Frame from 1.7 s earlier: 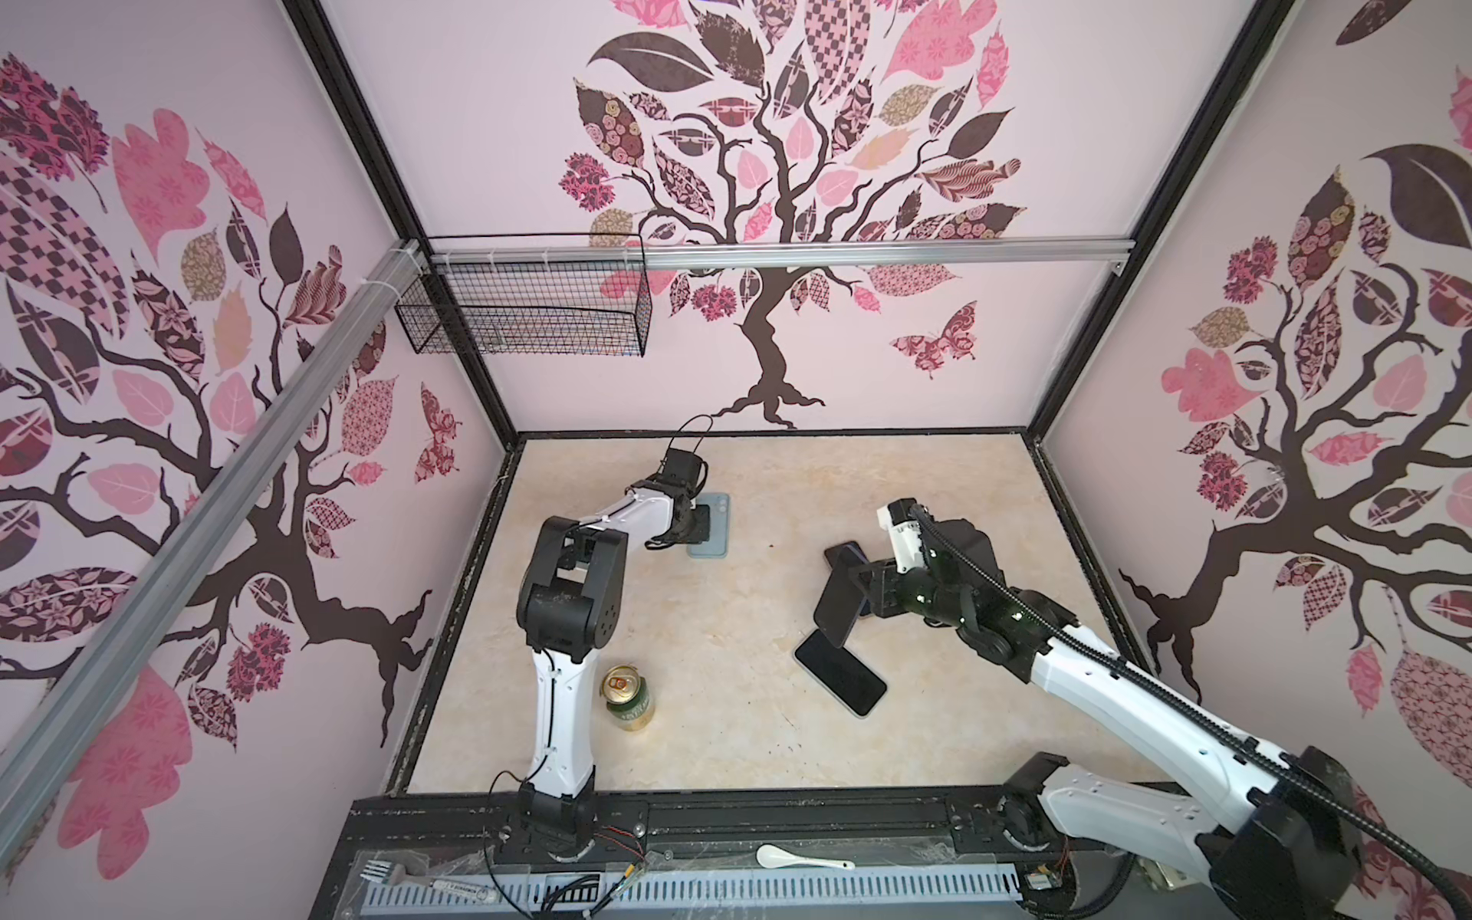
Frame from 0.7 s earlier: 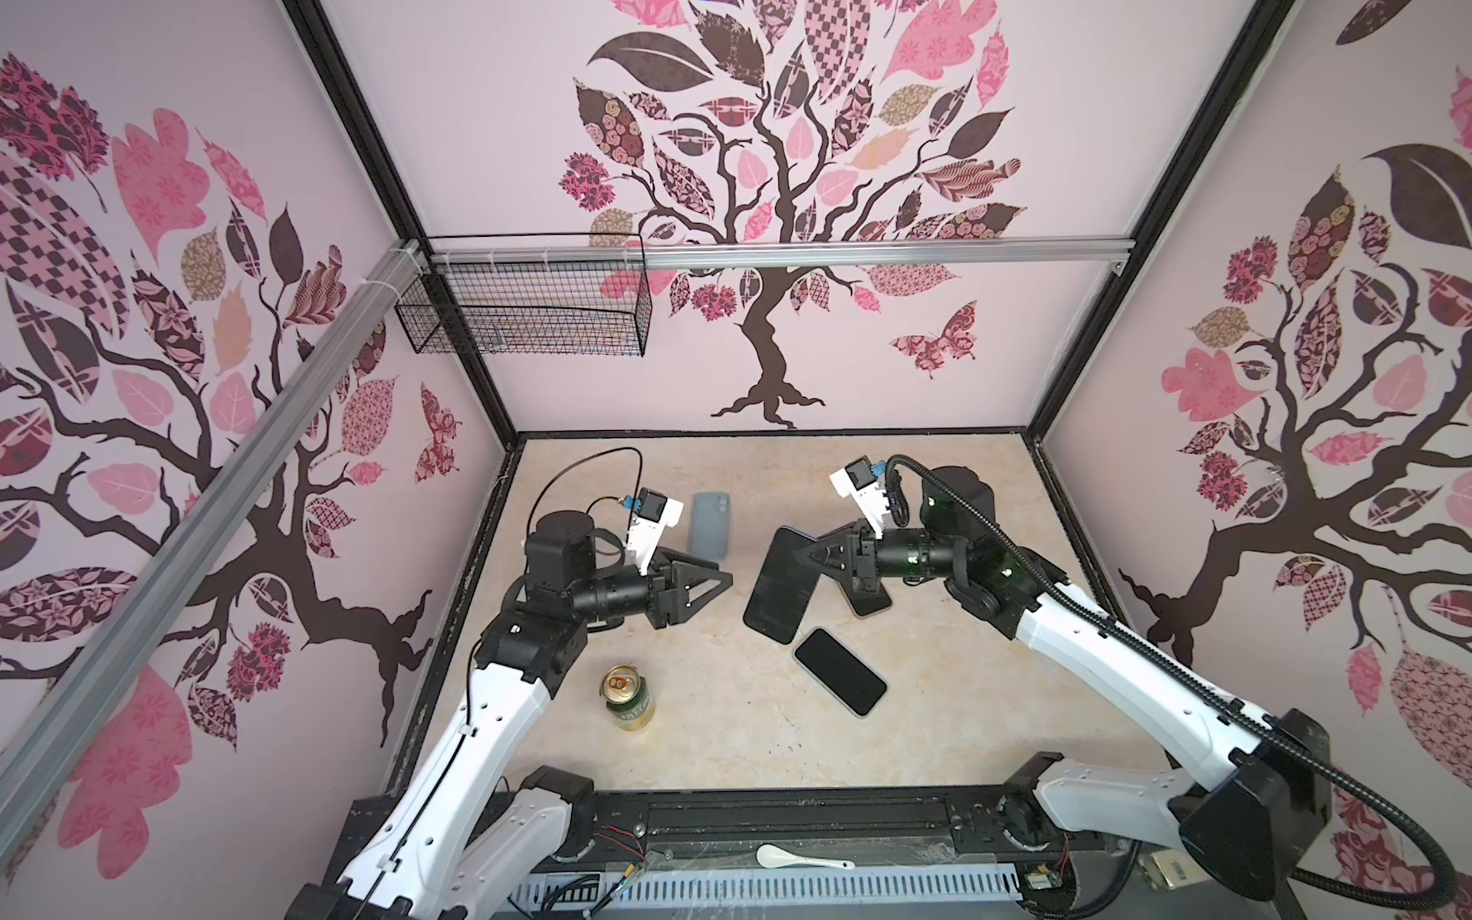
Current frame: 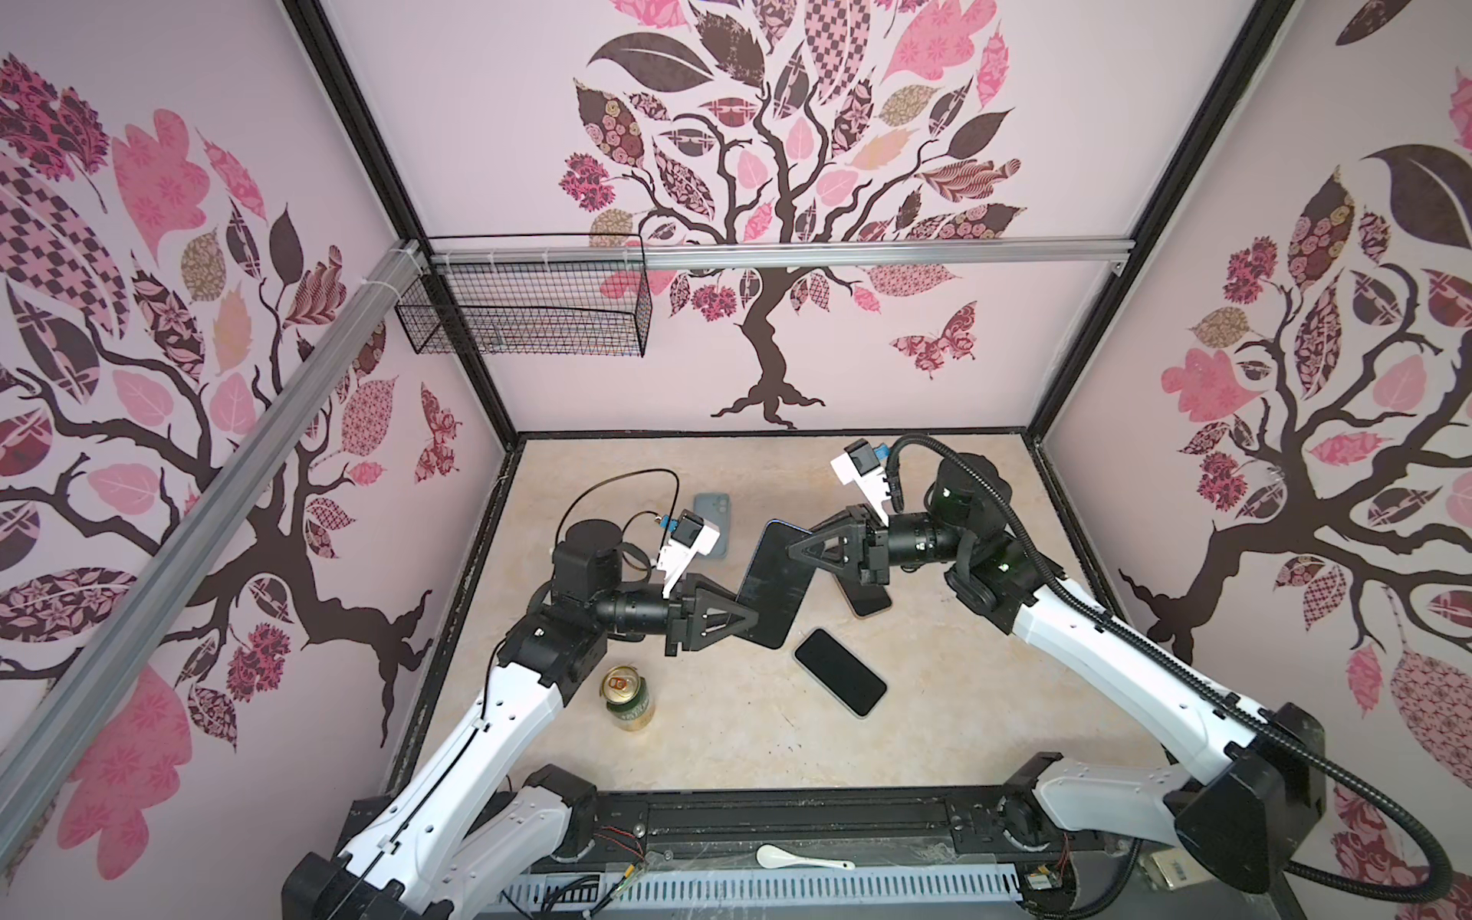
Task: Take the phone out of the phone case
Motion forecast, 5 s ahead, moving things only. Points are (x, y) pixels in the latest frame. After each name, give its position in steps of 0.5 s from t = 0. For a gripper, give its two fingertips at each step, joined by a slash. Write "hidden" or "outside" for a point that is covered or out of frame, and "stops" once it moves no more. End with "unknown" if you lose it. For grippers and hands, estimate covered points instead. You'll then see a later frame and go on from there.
black phone: (775, 584) (765, 554) (757, 529) (759, 523) (764, 527) (764, 535) (779, 558) (751, 582) (722, 593) (706, 596) (702, 599)
robot's left gripper: (755, 611)/(757, 620) (757, 605)/(757, 607) (749, 568)/(750, 570) (752, 562)/(753, 564) (758, 565)/(758, 566) (757, 570)/(759, 574) (687, 565)/(723, 571) (631, 580)/(685, 574) stops
robot's right gripper: (789, 550)/(788, 547) (794, 543)/(788, 523) (787, 536)/(786, 525) (780, 537)/(779, 531) (778, 533)/(778, 530) (777, 536)/(777, 535) (790, 553)/(793, 552) (758, 593)/(761, 594) (725, 588)/(727, 590) (710, 593)/(712, 595) (709, 599)/(711, 601)

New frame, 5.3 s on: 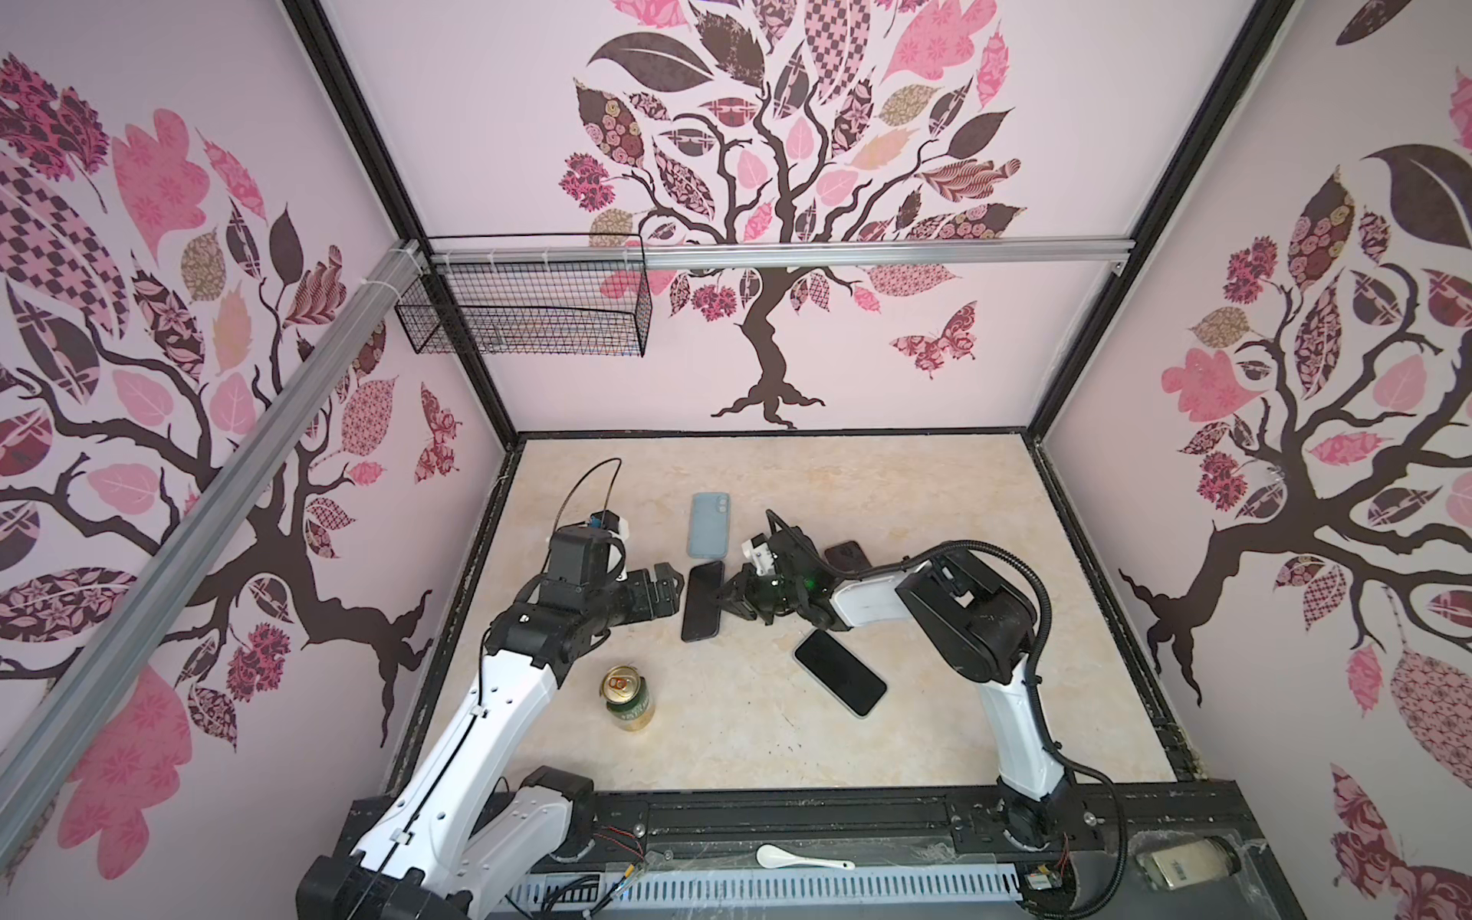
robot's left gripper: (628, 590)/(682, 580) (629, 590)/(683, 581) (630, 591)/(684, 581) (632, 592)/(686, 582) (633, 590)/(687, 581) (656, 595)/(710, 591) (729, 632)/(783, 637) (749, 639)/(802, 637) (724, 635)/(777, 625) (698, 626)/(749, 611) (669, 627)/(715, 603)
robot's right gripper: (708, 599)/(711, 601) (706, 597)/(710, 600) (707, 599)/(714, 605) (708, 599)/(716, 605) (705, 595)/(717, 603) (742, 600)/(764, 609) (815, 628)/(852, 625) (838, 665)/(877, 656) (835, 679)/(874, 669) (832, 693)/(872, 679) (810, 668)/(858, 648)

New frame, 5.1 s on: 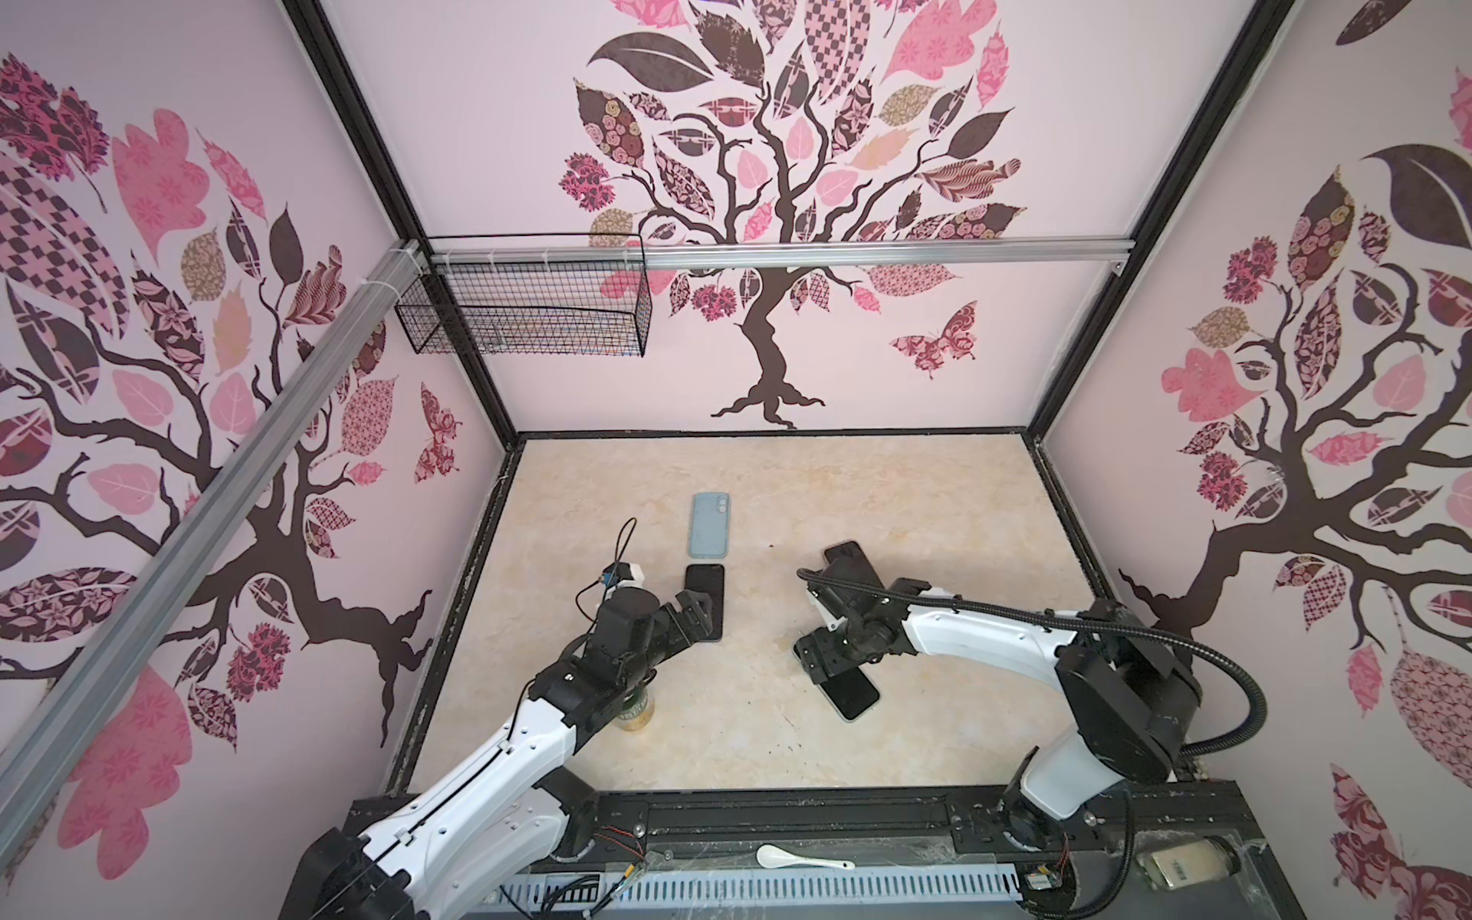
phone in pale case: (837, 674) (837, 674) (837, 674) (837, 674) (852, 661) (854, 645) (843, 633) (836, 629) (832, 623) (818, 609) (805, 596)
robot's left gripper: (665, 626)/(709, 601) (659, 636)/(700, 608) (676, 629)/(718, 608) (683, 607)/(726, 591) (695, 591)/(739, 577) (753, 634)/(798, 639) (779, 655)/(818, 664) (805, 649)/(824, 655) (813, 644)/(828, 649) (818, 645)/(821, 646) (789, 619)/(793, 620)
robot's right gripper: (806, 666)/(852, 645) (799, 667)/(843, 640) (803, 666)/(842, 640) (804, 663)/(840, 641) (822, 646)/(861, 635) (836, 612)/(872, 622) (831, 596)/(857, 618) (832, 595)/(854, 623) (834, 592)/(854, 622) (836, 586)/(855, 617) (854, 550)/(883, 570)

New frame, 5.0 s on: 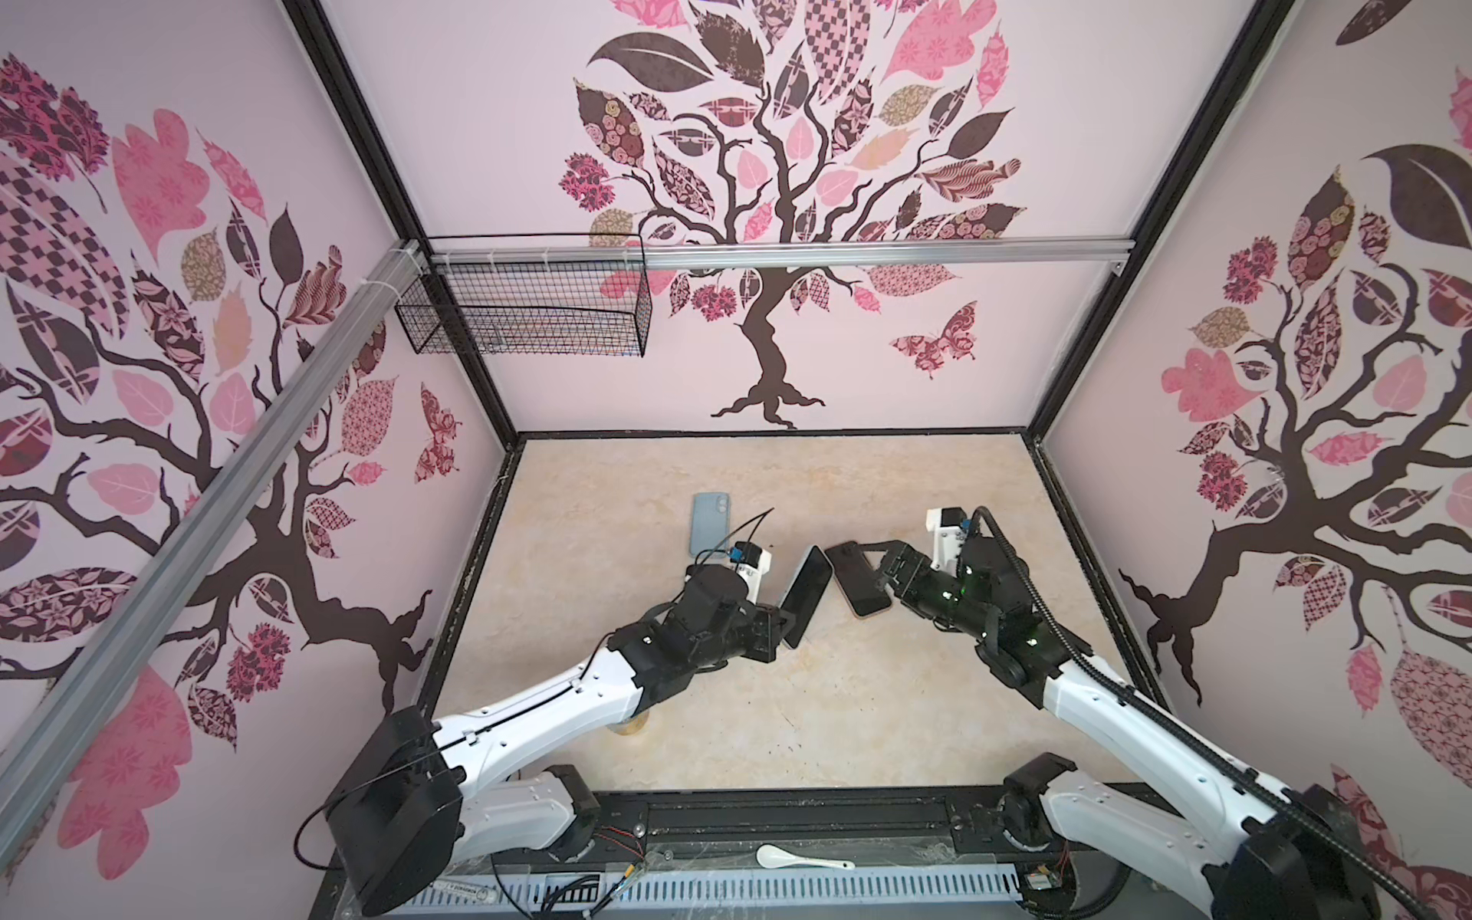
phone in pale case: (805, 596) (788, 579) (774, 569) (769, 583) (775, 600) (781, 612) (779, 629) stops
robot's left gripper: (789, 619)/(793, 620) (762, 589)/(767, 591) (756, 579)/(761, 583) (740, 595)/(745, 598) (739, 607)/(743, 611) (750, 623)/(751, 628) (745, 640)/(746, 645) stops
robot's right gripper: (854, 550)/(883, 570) (844, 555)/(880, 542) (828, 580)/(852, 546) (828, 607)/(841, 567) (824, 626)/(826, 578) (830, 638)/(823, 593) (840, 648)/(833, 613) (840, 658)/(832, 630) (838, 658)/(832, 638) stops

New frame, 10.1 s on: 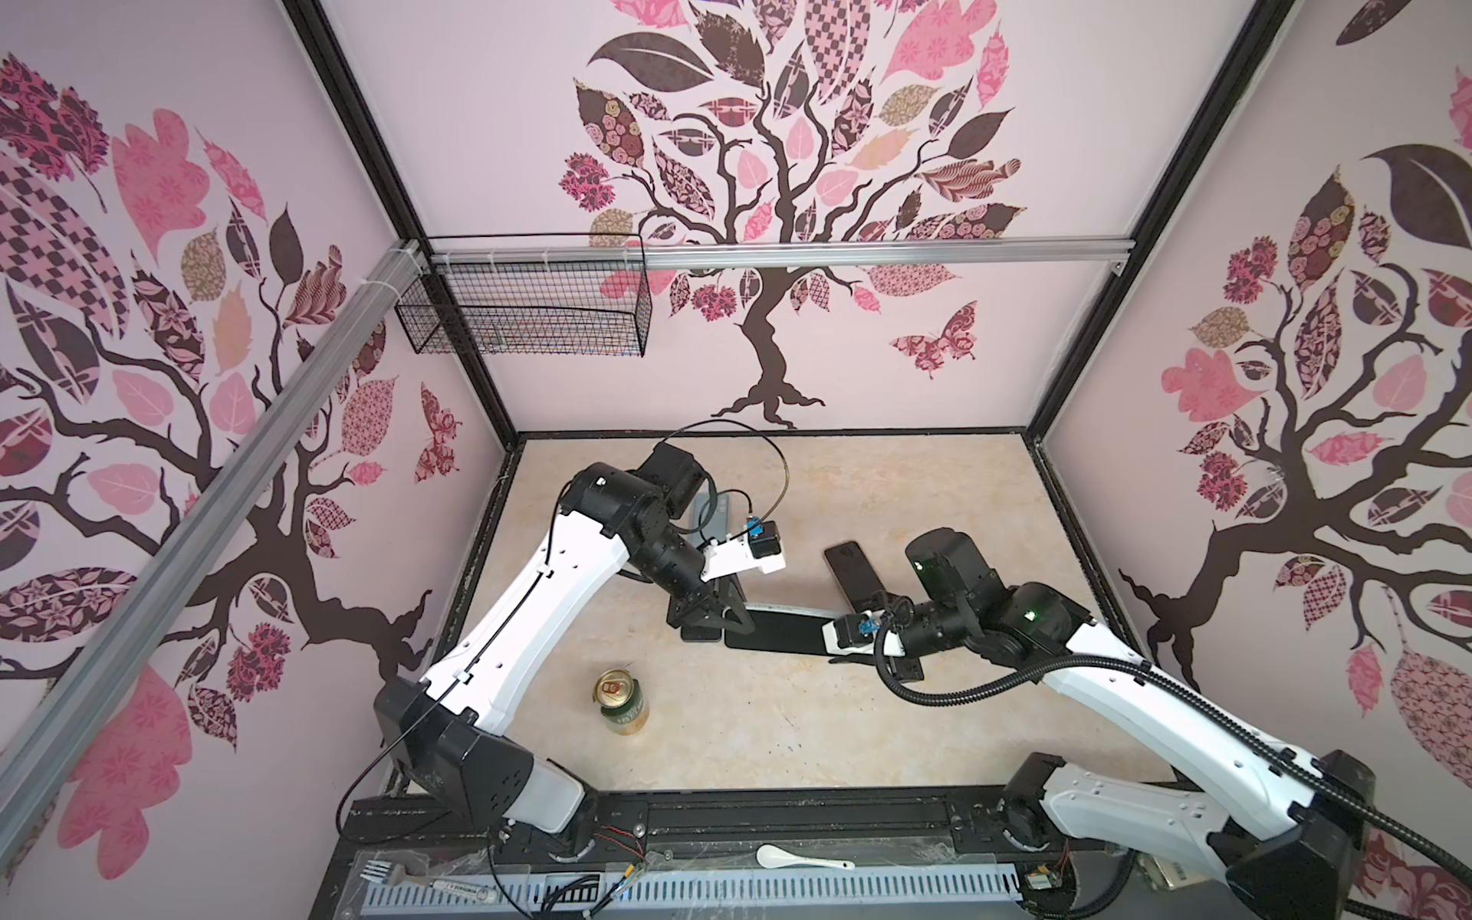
phone in pale case: (782, 630) (780, 635) (780, 636) (781, 637) (784, 637) (786, 600) (771, 564) (781, 558) (789, 566) stops
robot's left gripper: (750, 618)/(750, 623) (748, 622)/(748, 626) (748, 624)/(748, 628) (750, 626)/(750, 630) (751, 625)/(751, 629) (752, 597)/(753, 602) (737, 579)/(740, 584) (747, 575)/(749, 581) (753, 584)/(755, 590) stops
robot's right gripper: (829, 662)/(827, 651) (826, 670)/(824, 660) (825, 670)/(823, 661) (827, 667)/(825, 659) (829, 626)/(829, 625) (834, 616)/(836, 595) (844, 585)/(855, 561) (835, 589)/(850, 552) stops

